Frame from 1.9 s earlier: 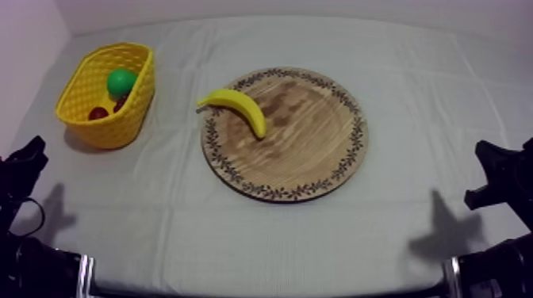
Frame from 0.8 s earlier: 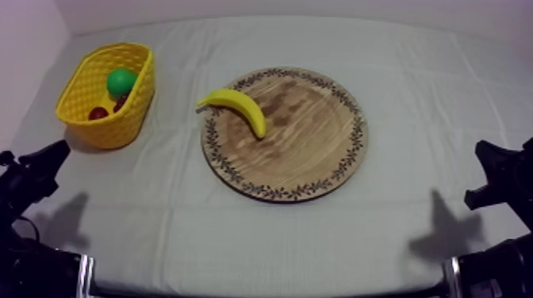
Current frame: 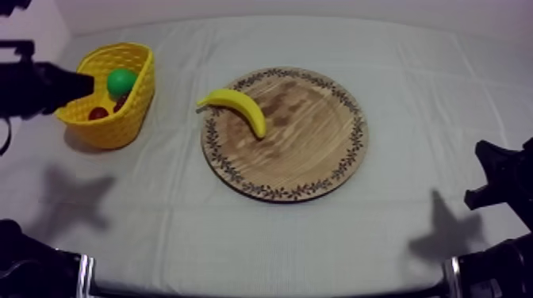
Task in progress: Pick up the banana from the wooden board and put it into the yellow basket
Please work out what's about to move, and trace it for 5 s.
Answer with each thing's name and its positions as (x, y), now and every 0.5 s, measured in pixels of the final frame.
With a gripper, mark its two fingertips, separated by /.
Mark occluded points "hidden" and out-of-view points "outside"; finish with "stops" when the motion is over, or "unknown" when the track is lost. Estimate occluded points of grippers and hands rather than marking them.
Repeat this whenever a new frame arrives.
yellow banana: (239, 104) (239, 104) (239, 104) (239, 104) (239, 104) (239, 104) (239, 104) (239, 104) (239, 98) (238, 88) (238, 74)
robot's left gripper: (92, 90)/(92, 90) (178, 78)/(178, 78) (224, 74)/(224, 74) (226, 65)/(226, 65) (208, 76)/(236, 50) (200, 89)/(246, 47) (204, 110)/(245, 79) (216, 120)/(255, 95) (223, 115)/(245, 102) (224, 110)/(239, 102) (224, 73)/(241, 63)

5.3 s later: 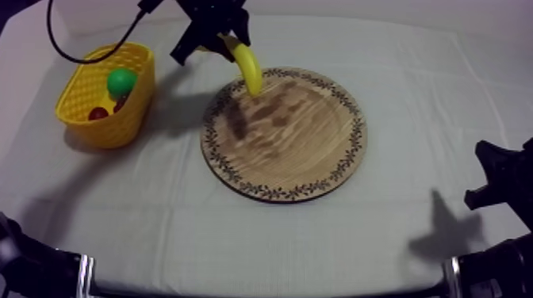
yellow banana: (238, 57) (190, 57) (139, 63) (91, 68) (82, 76) (98, 91) (105, 102) stops
robot's left gripper: (222, 58)/(239, 47) (179, 59)/(198, 49) (124, 67)/(142, 59) (79, 60)/(97, 55) (76, 66)/(93, 63) (101, 87)/(117, 86) (100, 92)/(131, 90) (78, 70)/(124, 64) (60, 77)/(97, 68) (41, 104)/(50, 100) (35, 146)/(35, 146)

